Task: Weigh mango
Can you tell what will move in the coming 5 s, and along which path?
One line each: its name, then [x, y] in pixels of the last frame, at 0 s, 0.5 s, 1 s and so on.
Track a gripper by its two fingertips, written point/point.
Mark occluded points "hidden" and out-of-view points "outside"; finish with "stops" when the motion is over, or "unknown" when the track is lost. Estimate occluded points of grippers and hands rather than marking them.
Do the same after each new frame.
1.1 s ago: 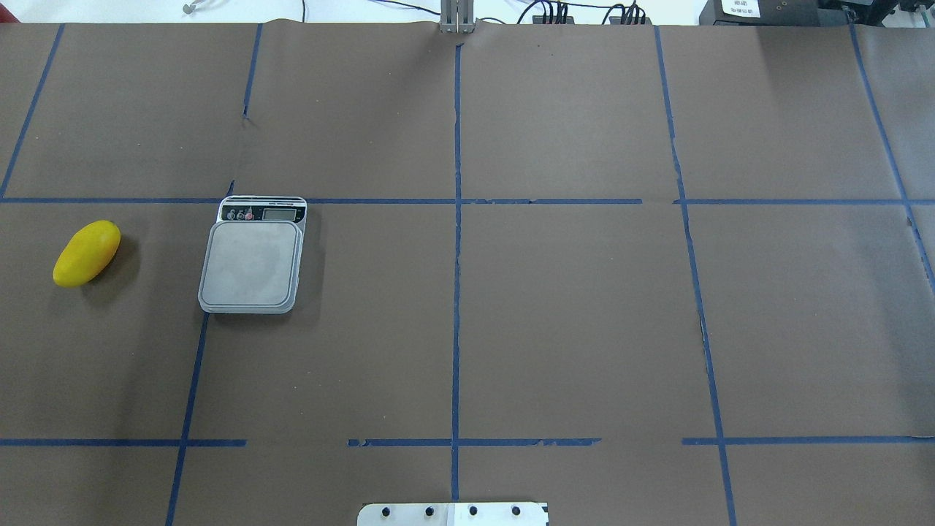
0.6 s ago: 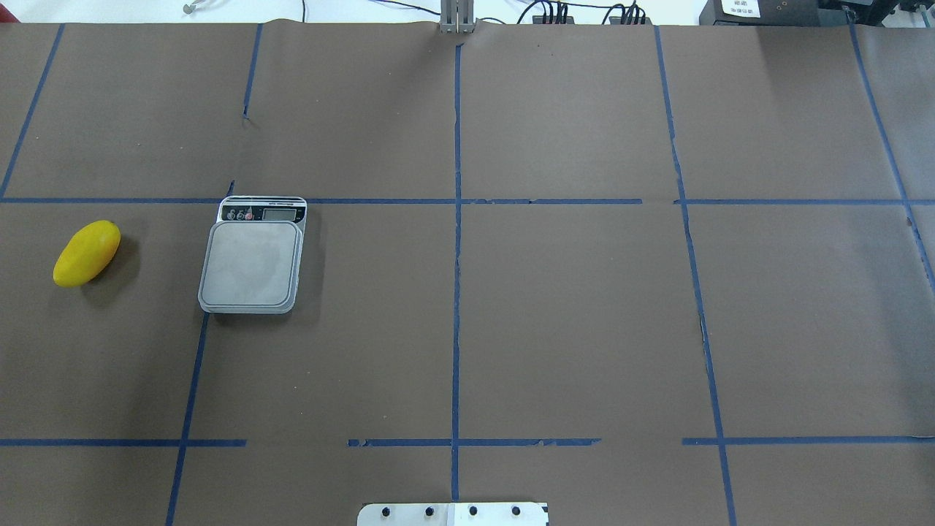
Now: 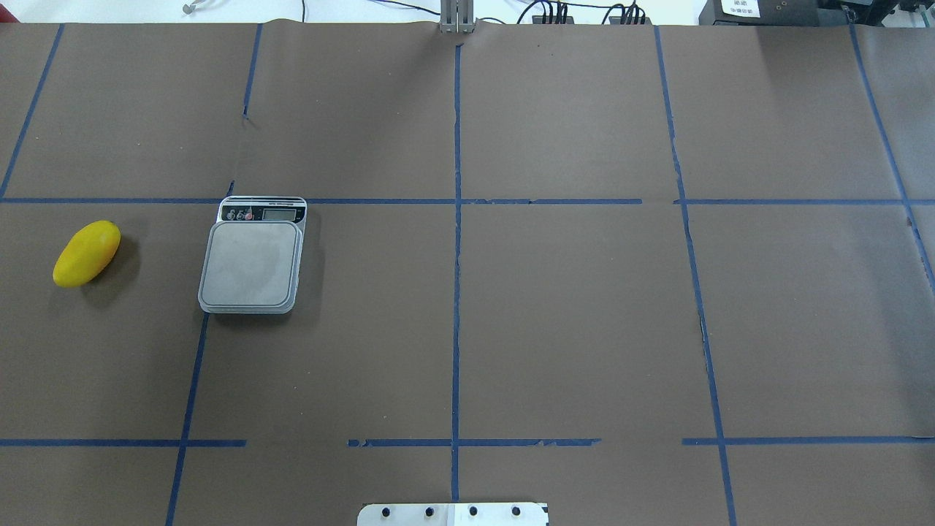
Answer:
yellow mango: [86, 253] [86, 253] [86, 253] [86, 253] [87, 253] [59, 233] [7, 185] [60, 182] [174, 209] [223, 229] [245, 245]
black robot gripper: outside outside [83, 218]/[47, 206] [107, 247]/[69, 236] [116, 259]/[77, 247] [85, 243]/[48, 231] [26, 205]/[0, 196] [96, 191]/[46, 180] [207, 214]/[164, 206] [253, 232]/[214, 226] [272, 247]/[234, 241]

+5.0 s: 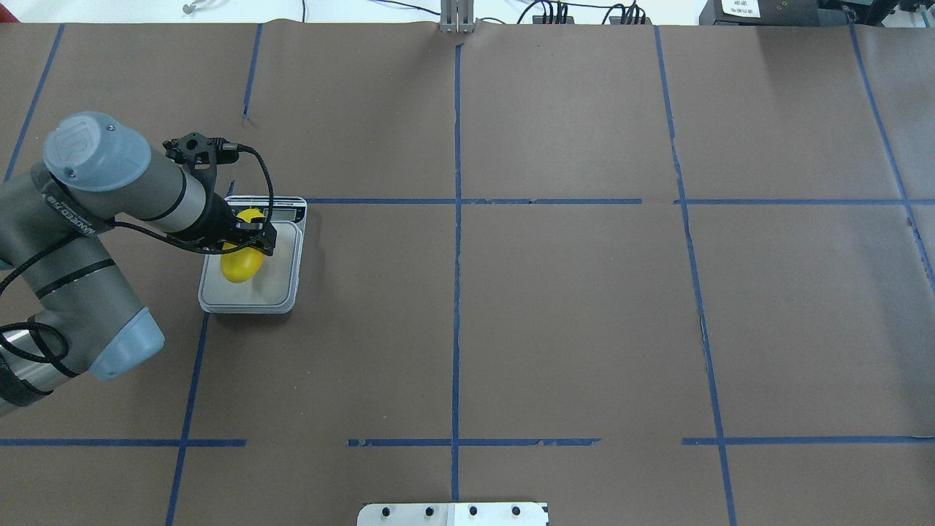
black robot gripper: [272, 247]/[234, 241] [251, 216]/[209, 210] [231, 186]/[185, 178] [108, 156]/[67, 147] outside outside outside outside outside outside outside

